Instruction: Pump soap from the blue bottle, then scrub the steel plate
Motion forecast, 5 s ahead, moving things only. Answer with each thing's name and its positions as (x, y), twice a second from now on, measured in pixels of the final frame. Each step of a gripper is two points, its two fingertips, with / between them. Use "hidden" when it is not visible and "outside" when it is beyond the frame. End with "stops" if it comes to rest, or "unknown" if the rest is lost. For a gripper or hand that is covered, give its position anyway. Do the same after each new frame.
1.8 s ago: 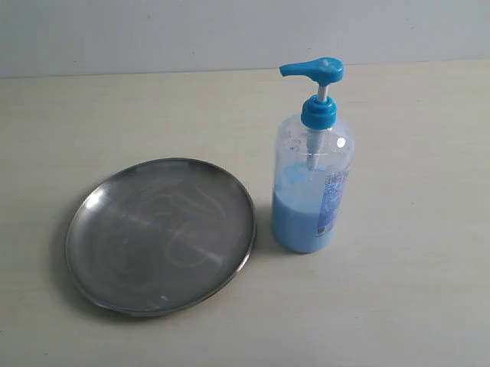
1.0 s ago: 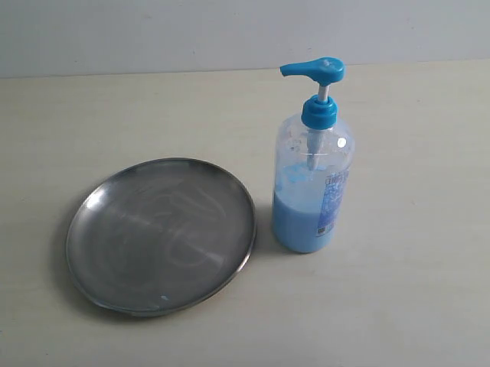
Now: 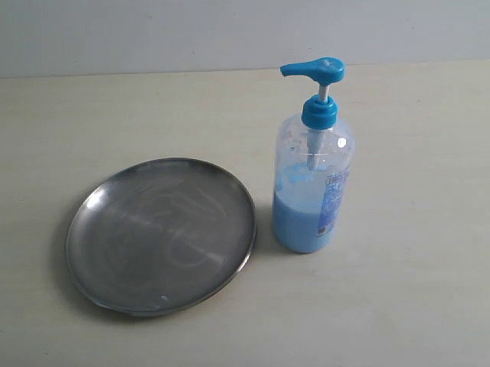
robot's right gripper: outside outside outside outside outside outside (445, 114)/(445, 114) (409, 188)/(410, 188) (388, 217)/(389, 216) (373, 226)/(373, 226) (399, 213)/(399, 213)

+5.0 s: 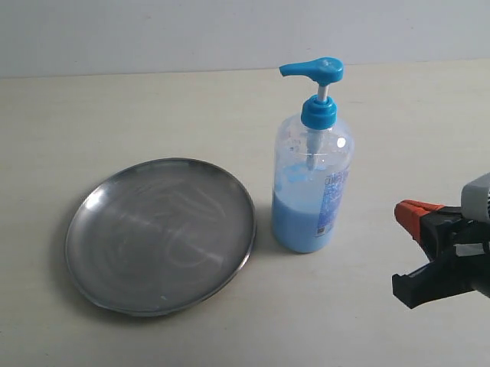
blue soap pump bottle: (312, 168) (312, 168) (312, 168) (312, 168) (312, 168) (312, 168) (312, 168) (310, 168) (307, 167) (301, 167) (290, 167)
robot's right gripper: (399, 213)/(399, 213) (392, 206)/(392, 205) (327, 238)/(391, 197) (305, 213)/(372, 179) (290, 214)/(358, 182) (274, 205)/(352, 177) (267, 178)/(346, 160) (261, 163)/(340, 155) (270, 156)/(337, 150) (259, 161)/(326, 145) (248, 164)/(313, 144)

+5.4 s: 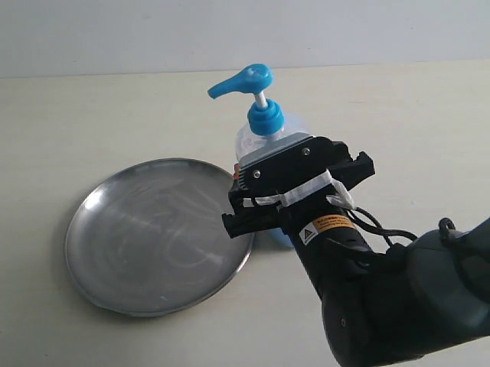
blue soap pump bottle: (280, 167) (268, 163) (261, 161) (259, 161) stops
robot's right gripper: (241, 168)/(304, 140) (231, 168)/(291, 136) (228, 166)/(286, 133) (223, 168)/(280, 133) stops

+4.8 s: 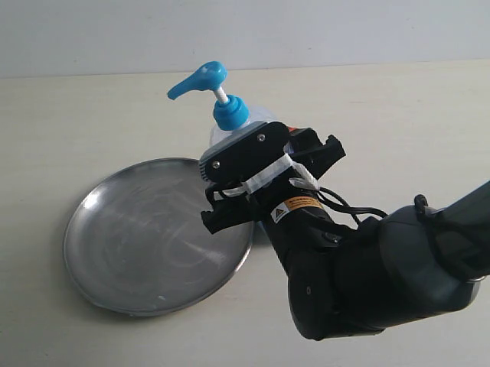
robot's left gripper: outside outside outside outside outside outside outside (23, 27)/(23, 27) (147, 24)/(148, 24) (203, 39)/(204, 39) (195, 49)/(195, 49)

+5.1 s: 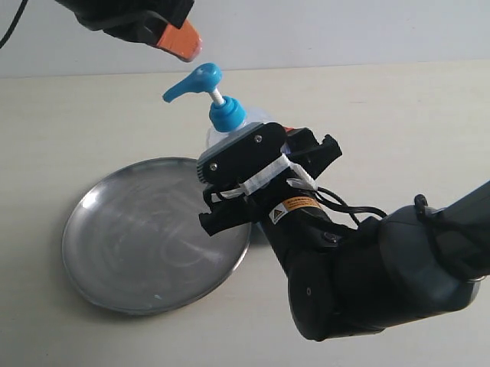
blue soap pump bottle: (255, 162) (255, 162) (255, 162) (255, 162) (256, 161) (260, 161) (264, 161) (267, 160) (264, 160) (261, 159) (265, 158)
robot's left gripper: (195, 46)/(196, 46) (205, 57)/(206, 57) (207, 62)/(208, 62) (207, 66)/(207, 66) (213, 68)/(214, 68) (220, 71)/(221, 71) (247, 88)/(248, 89) (249, 86)/(250, 86) outside outside outside
robot's right gripper: (219, 169)/(276, 134) (219, 169)/(276, 134) (219, 169)/(276, 134) (218, 169)/(275, 133) (217, 168)/(275, 134) (219, 167)/(277, 134) (226, 164)/(286, 135) (228, 163)/(288, 135) (220, 167)/(278, 134) (222, 167)/(280, 134) (235, 162)/(296, 134)

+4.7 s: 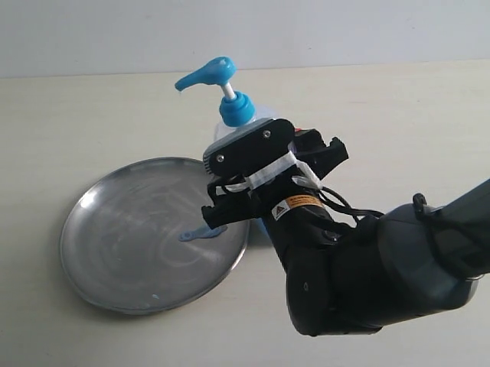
blue soap pump bottle: (260, 159) (269, 157) (278, 156) (285, 156) (292, 155) (294, 157) (296, 158) (298, 160) (307, 156) (314, 155) (318, 155)
robot's left gripper: outside (108, 29)/(109, 30) (121, 57)/(122, 57) (122, 49)/(123, 50) stops
robot's right gripper: (225, 166)/(284, 134) (239, 160)/(301, 134) (249, 157)/(313, 137) (251, 157)/(315, 136) (254, 153)/(320, 141) (259, 149)/(326, 146) (268, 146)/(335, 149) (257, 152)/(323, 140) (272, 144)/(338, 140) (272, 143)/(347, 141) (268, 130)/(347, 121)

